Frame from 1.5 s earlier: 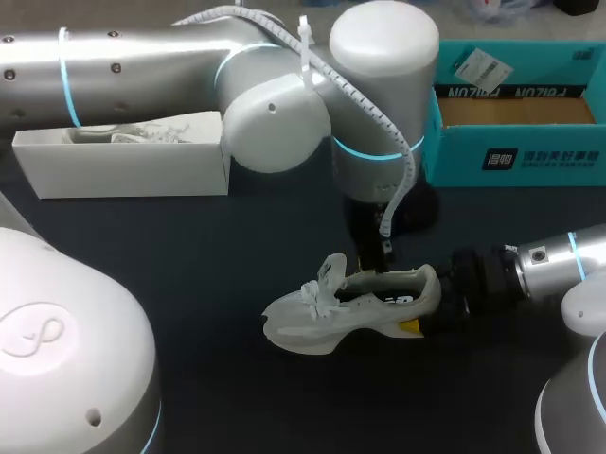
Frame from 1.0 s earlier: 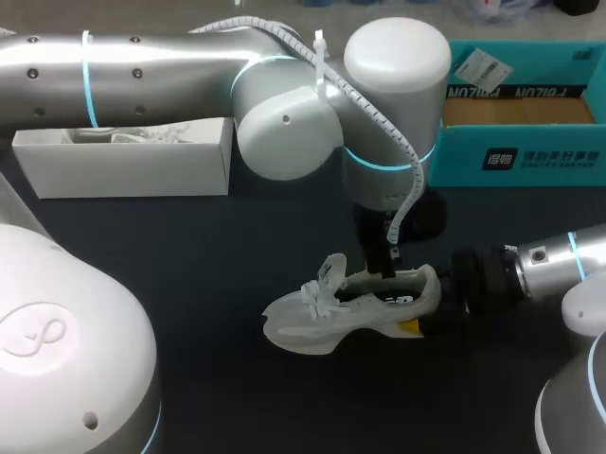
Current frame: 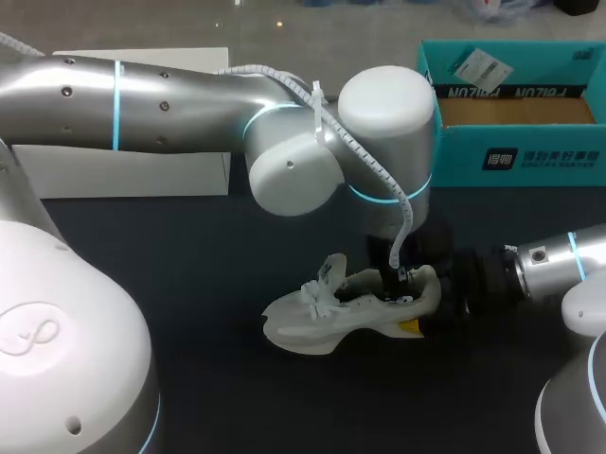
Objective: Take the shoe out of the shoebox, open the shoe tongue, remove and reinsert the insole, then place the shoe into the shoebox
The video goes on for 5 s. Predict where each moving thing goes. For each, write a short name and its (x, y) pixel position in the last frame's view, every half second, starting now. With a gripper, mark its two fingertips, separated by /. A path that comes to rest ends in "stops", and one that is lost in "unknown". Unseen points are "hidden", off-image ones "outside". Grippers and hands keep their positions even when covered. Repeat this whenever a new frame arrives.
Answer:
blue and black insole: (351, 309) (351, 310) (351, 311) (351, 311) (351, 311) (351, 310) (352, 308) (353, 304) (357, 298) (363, 293) (371, 290)
robot's left gripper: (391, 291)/(392, 292) (391, 306)/(392, 307) (387, 313)/(387, 314) (382, 310)/(383, 324) (379, 310)/(379, 325) (377, 316)/(377, 318) (375, 311)/(375, 313) (376, 299)/(377, 300) (369, 287)/(369, 288) (376, 275)/(376, 277) (390, 275)/(390, 277)

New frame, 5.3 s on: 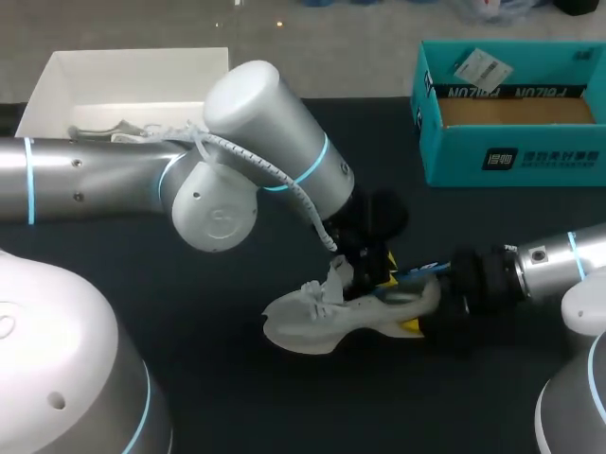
blue and black insole: (376, 290) (377, 292) (378, 292) (378, 289) (381, 289) (381, 283) (388, 267) (397, 247) (403, 229) (399, 220) (390, 219)
robot's left gripper: (391, 272)/(392, 283) (389, 268)/(390, 300) (386, 274)/(388, 296) (388, 287)/(389, 289) (390, 282)/(390, 284) (386, 277)/(386, 279) (387, 259)/(388, 261) (399, 237)/(400, 239) (411, 217)/(411, 219) (395, 210)/(395, 212) (387, 209)/(387, 211)

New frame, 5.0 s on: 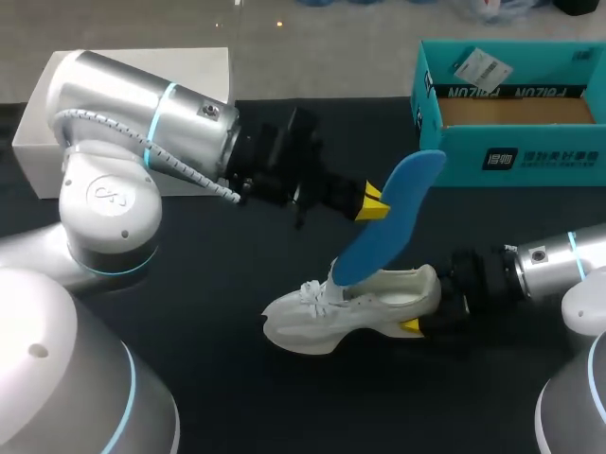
blue and black insole: (390, 219) (390, 219) (405, 194) (426, 208) (413, 197) (407, 186) (400, 177) (398, 182) stops
robot's left gripper: (387, 209)/(387, 211) (386, 209)/(386, 211) (398, 182)/(398, 183) (416, 185)/(415, 186) (404, 169)/(403, 169) (404, 153)/(402, 153) (387, 149)/(385, 150) (384, 156)/(382, 156) stops
robot's right gripper: (401, 326)/(399, 289) (401, 326)/(399, 290) (401, 326)/(399, 290) (401, 326)/(399, 290) (401, 326)/(399, 290) (401, 326)/(399, 290) (401, 326)/(399, 290) (401, 326)/(399, 290) (401, 326)/(399, 290) (401, 327)/(399, 285) (403, 319)/(401, 276)

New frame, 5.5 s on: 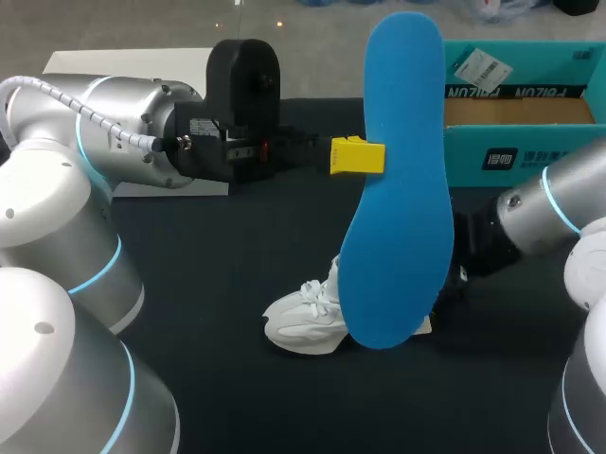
robot's right gripper: (414, 306)/(413, 263) (421, 310)/(423, 265) (424, 306)/(425, 260) (430, 303)/(429, 258) (430, 298)/(428, 255) (430, 298)/(427, 255) (430, 298)/(427, 255) (410, 282)/(409, 240) (387, 283)/(385, 243) (376, 291)/(374, 272) (377, 290)/(376, 288)

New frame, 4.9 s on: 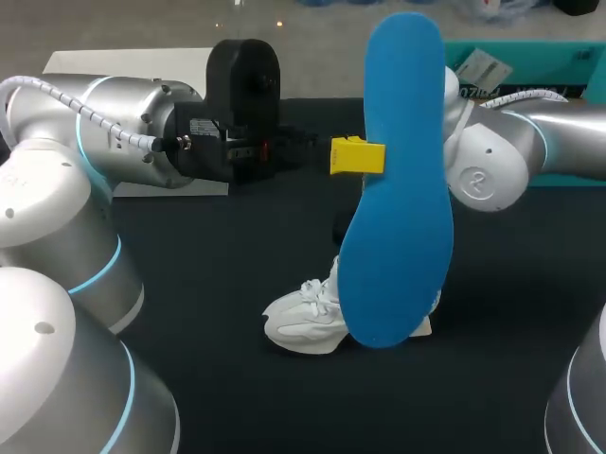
white sneaker: (351, 308) (345, 280) (353, 259) (352, 260) (348, 266) (345, 272) (343, 277) stops
robot's right gripper: (377, 289)/(377, 288) (380, 282)/(381, 281) (385, 274)/(386, 273) (382, 274)/(384, 273) (369, 282)/(371, 281) (363, 290)/(365, 290) (355, 292)/(370, 293) (350, 274)/(397, 278) (358, 262)/(403, 275) (407, 220)/(439, 248) (447, 194)/(459, 233)

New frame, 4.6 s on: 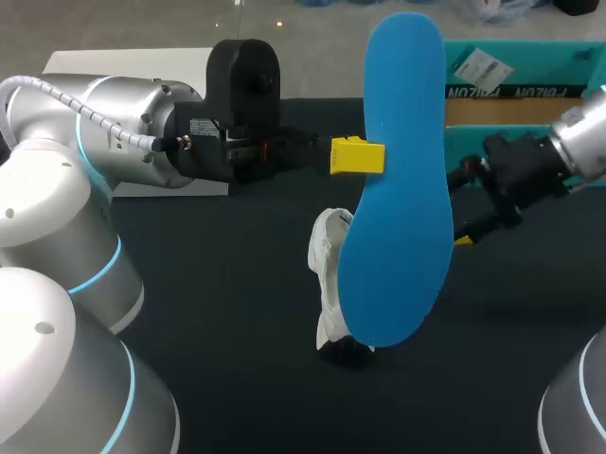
blue and black insole: (398, 184) (398, 184) (398, 184) (398, 184) (398, 184) (397, 191) (376, 196) (374, 197) (384, 182) (389, 181) (388, 194)
robot's left gripper: (384, 157)/(382, 157) (384, 157)/(382, 157) (384, 157)/(382, 157) (384, 157)/(382, 157) (384, 157)/(382, 157) (390, 178)/(389, 179) (364, 191)/(363, 193) (353, 197)/(352, 200) (370, 173)/(369, 175) (376, 160)/(375, 162) (373, 206)/(371, 208)
robot's right gripper: (417, 210)/(444, 240) (452, 192)/(462, 232) (468, 180)/(469, 223) (477, 168)/(470, 212) (462, 166)/(455, 209) stops

